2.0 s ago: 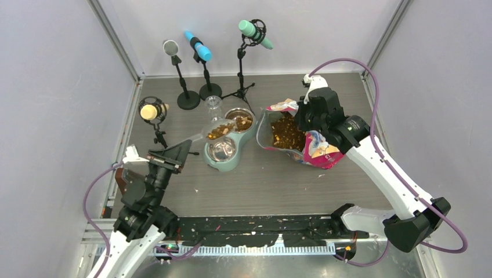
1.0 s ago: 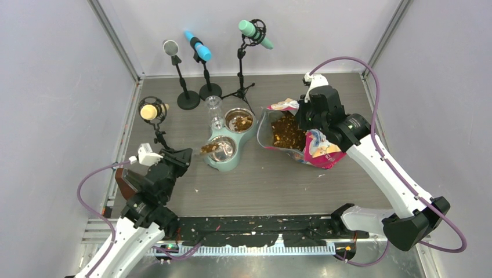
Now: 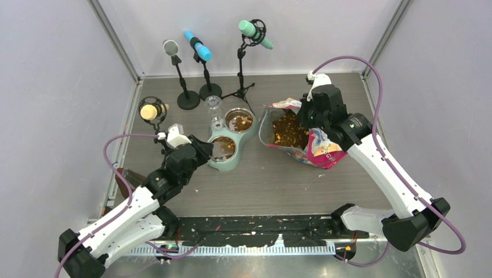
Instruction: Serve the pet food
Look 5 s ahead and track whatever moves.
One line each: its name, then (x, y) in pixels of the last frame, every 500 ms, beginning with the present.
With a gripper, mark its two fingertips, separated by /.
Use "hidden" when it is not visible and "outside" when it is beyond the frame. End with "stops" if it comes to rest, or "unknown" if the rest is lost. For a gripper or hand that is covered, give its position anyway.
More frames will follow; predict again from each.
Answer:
clear plastic scoop: (214, 151) (215, 144) (219, 130) (245, 121) (274, 129) (288, 132) (298, 132) (296, 133) (290, 127) (283, 126) (282, 123)
robot's left gripper: (207, 146)/(211, 144) (210, 144)/(214, 142) (199, 128)/(203, 127) (228, 112)/(232, 113) (263, 123)/(267, 123) (280, 126)/(284, 126) (291, 123)/(296, 123) (293, 128)/(296, 128) (275, 120)/(278, 119) (262, 125)/(264, 123) (258, 123)/(259, 121)

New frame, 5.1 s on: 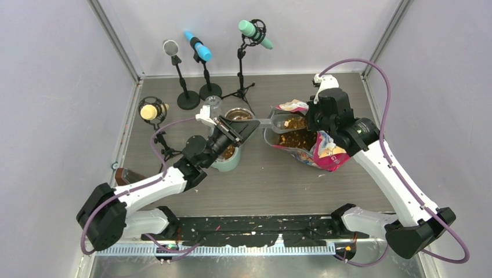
clear plastic scoop: (282, 123) (275, 118) (250, 106) (231, 105) (226, 108) (231, 112) (232, 114) (235, 113) (237, 106) (253, 113) (272, 126)
robot's left gripper: (257, 122)/(258, 121) (247, 119)/(247, 118) (223, 113)/(224, 111) (209, 112)/(211, 109) (208, 112)/(210, 109) (215, 110)/(217, 107) (217, 109)/(221, 106) (225, 103)/(230, 101) (229, 100)/(234, 100) (234, 103)/(238, 103) (257, 123)/(260, 124)

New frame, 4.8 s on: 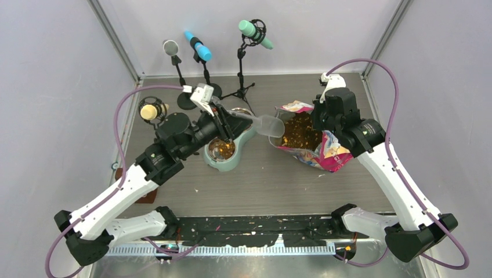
clear plastic scoop: (263, 124) (280, 128) (290, 129) (295, 130) (300, 131) (301, 131) (297, 129) (301, 131) (304, 137) (304, 141) (299, 134)
robot's left gripper: (247, 117)/(251, 118) (264, 120)/(268, 119) (282, 113)/(286, 111) (287, 123)/(292, 122) (295, 126)/(300, 125) (289, 123)/(293, 122) (280, 124)/(283, 122) (293, 127)/(298, 127) (304, 131)/(309, 130) (303, 136)/(306, 135) (293, 125)/(296, 124)

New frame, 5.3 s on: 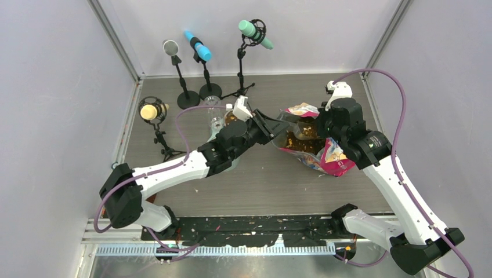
clear plastic scoop: (298, 130) (292, 129) (279, 135) (276, 132) (271, 129) (255, 123) (244, 118) (214, 119) (208, 132) (205, 142) (209, 146)
robot's left gripper: (284, 125)/(287, 123) (271, 124)/(273, 122) (257, 130)/(259, 127) (248, 125)/(249, 123) (245, 127)/(246, 125) (227, 125)/(227, 124) (216, 121)/(216, 119) (191, 126)/(191, 125) (181, 140)/(183, 137) (187, 144)/(189, 141) (191, 146)/(195, 143)

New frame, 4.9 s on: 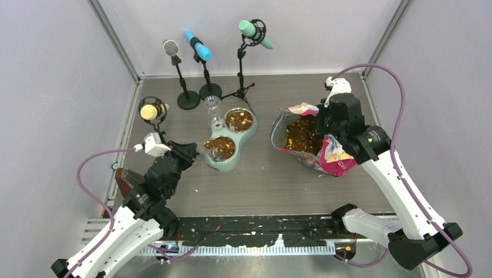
clear plastic scoop: (209, 146) (210, 148) (214, 146) (230, 150) (237, 168) (228, 185) stops
robot's left gripper: (191, 146)/(194, 143) (192, 143)/(196, 141) (200, 141)/(204, 139) (222, 139)/(226, 139) (232, 167)/(236, 167) (203, 177)/(214, 175) (181, 180)/(196, 174) (204, 159)/(219, 156) (258, 116)/(274, 120) (274, 126)/(283, 127) (273, 118)/(273, 118)
robot's right gripper: (318, 119)/(319, 119) (319, 119)/(319, 119) (319, 118)/(319, 118) (323, 116)/(324, 116) (324, 116)/(325, 116) (322, 116)/(322, 116) (322, 116)/(322, 116) (321, 116)/(321, 116) (317, 118)/(318, 118) (316, 119)/(316, 119) (297, 126)/(311, 122)

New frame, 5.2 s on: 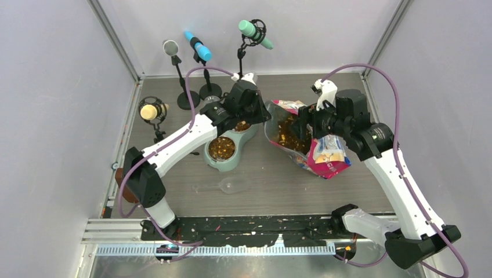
pink and blue pet food bag: (307, 139) (295, 137) (293, 136) (293, 136) (294, 136) (296, 137) (297, 137) (297, 137) (296, 141) stops
robot's left gripper: (269, 115)/(269, 115) (267, 103)/(267, 102) (266, 101)/(266, 101) (267, 100)/(267, 100) (259, 80)/(272, 72) (241, 70)/(258, 77) (263, 76)/(264, 87) (261, 76)/(262, 84) (254, 86)/(259, 102) (271, 106)/(271, 124) (278, 106)/(276, 120)
robot's right gripper: (291, 130)/(309, 123) (289, 134)/(308, 122) (284, 144)/(302, 128) (281, 138)/(297, 125) (290, 128)/(291, 128) (296, 129)/(296, 129) (300, 129)/(300, 128) (301, 129)/(301, 128) (306, 136)/(306, 135) (308, 140)/(308, 140) (309, 142)/(309, 142)

